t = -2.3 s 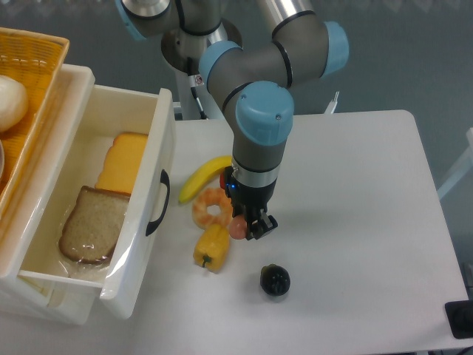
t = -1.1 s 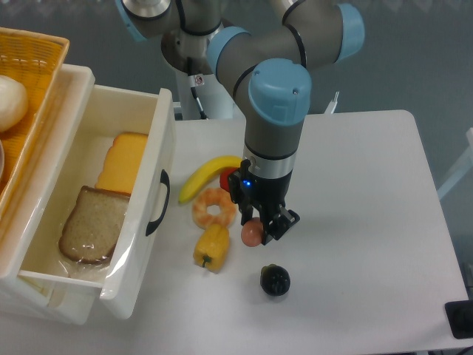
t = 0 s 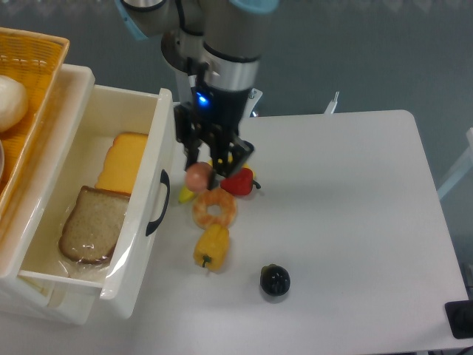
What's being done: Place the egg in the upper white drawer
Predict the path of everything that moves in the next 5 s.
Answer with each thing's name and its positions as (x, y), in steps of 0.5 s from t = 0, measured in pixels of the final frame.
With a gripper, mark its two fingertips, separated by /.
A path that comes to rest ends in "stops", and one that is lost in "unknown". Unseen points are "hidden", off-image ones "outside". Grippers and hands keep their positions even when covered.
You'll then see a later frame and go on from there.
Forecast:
brown egg: (199, 177) (139, 152) (122, 151) (110, 152) (100, 157) (93, 166) (92, 171) (94, 174) (93, 176) stops
gripper: (210, 186)/(198, 176) (145, 159)/(135, 148) (125, 153)/(119, 142) (117, 156)/(112, 144) (109, 166)/(104, 151) (101, 174)/(97, 159) (101, 179)/(98, 165) (107, 182)/(105, 167) (103, 183)/(101, 168) (100, 184)/(98, 169) (100, 186)/(98, 170)

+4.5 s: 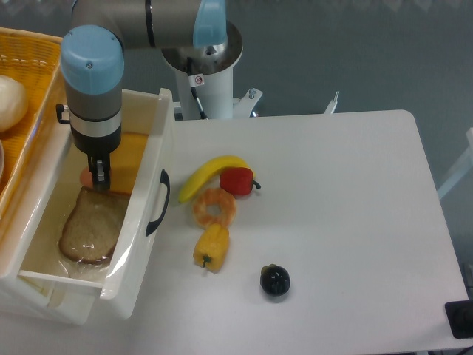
gripper: (100, 184)/(98, 169) (100, 186)/(98, 170) (100, 186)/(98, 170) (100, 186)/(98, 170) (100, 187)/(98, 171) (100, 188)/(98, 172) (101, 189)/(99, 173) (101, 189)/(99, 173) (102, 192)/(99, 169) (102, 194)/(98, 165) (102, 196)/(98, 162)

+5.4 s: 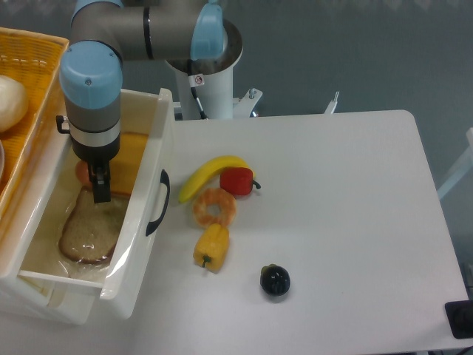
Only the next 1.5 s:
gripper: (101, 198)/(96, 160) (99, 199)/(95, 159) (109, 193)/(102, 154) (116, 178)/(103, 141)

